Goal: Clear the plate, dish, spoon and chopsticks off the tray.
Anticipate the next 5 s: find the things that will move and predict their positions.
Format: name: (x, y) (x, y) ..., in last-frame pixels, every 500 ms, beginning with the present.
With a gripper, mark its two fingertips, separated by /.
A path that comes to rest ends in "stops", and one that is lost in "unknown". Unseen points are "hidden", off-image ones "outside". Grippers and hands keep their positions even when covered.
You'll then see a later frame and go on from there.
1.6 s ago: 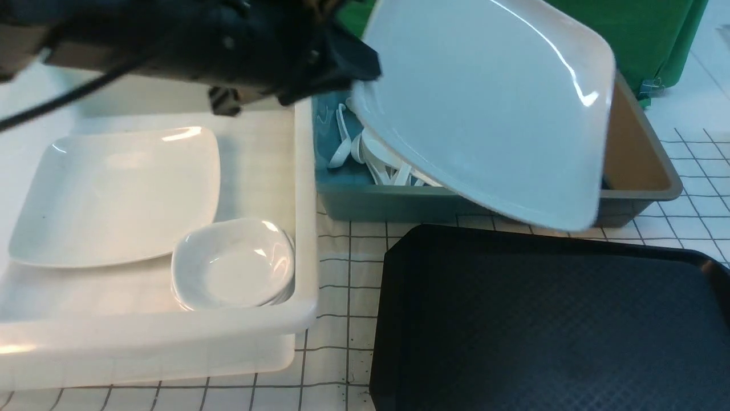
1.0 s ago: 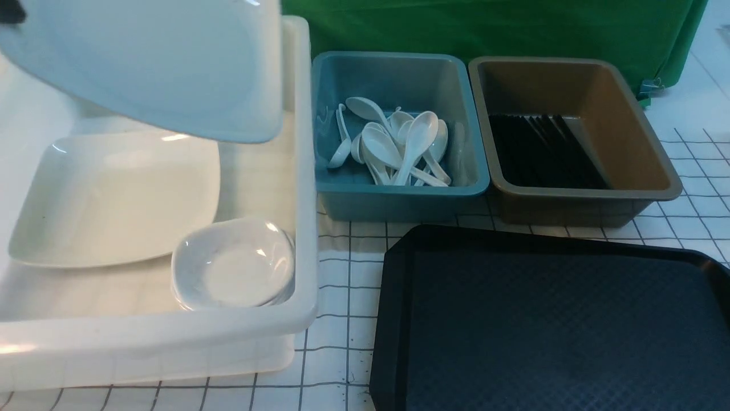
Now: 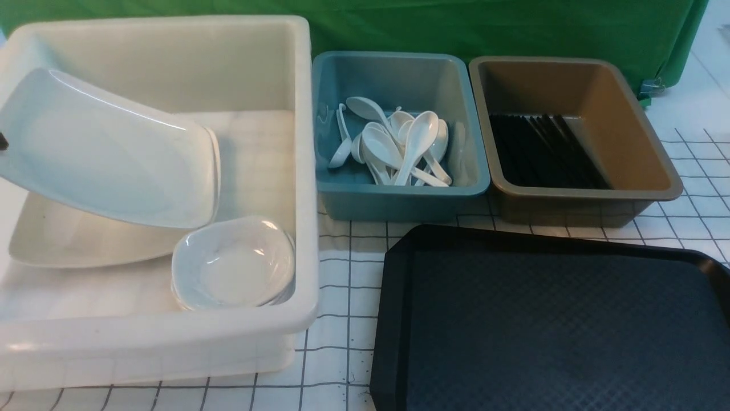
white rectangular plate: (108, 148) (113, 161) (118, 173) (123, 185) (119, 189) stops
robot's left gripper: outside outside outside/(0, 164) outside (52, 115)/(53, 115) (191, 97)/(191, 97) (182, 69)/(183, 69) (182, 69)/(183, 69) (182, 81)/(182, 81) (181, 83)/(182, 83) (168, 85)/(169, 85)

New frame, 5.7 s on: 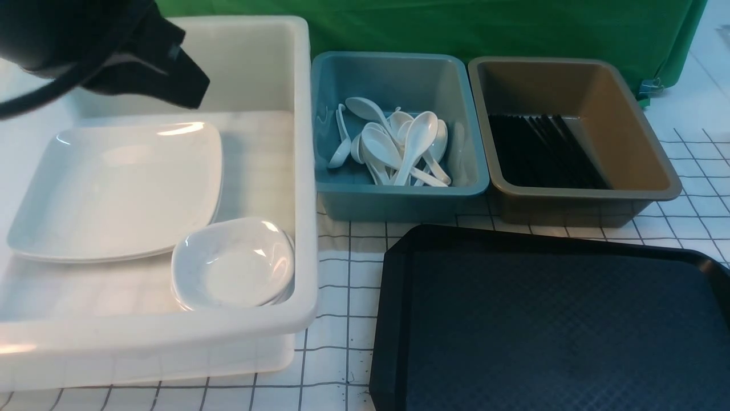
robot's left gripper: (194, 84)/(195, 84) (89, 126)/(90, 126) (24, 259)/(25, 259) outside (2, 304)/(3, 305) (27, 300)/(29, 301) outside (12, 363)/(14, 363) stops

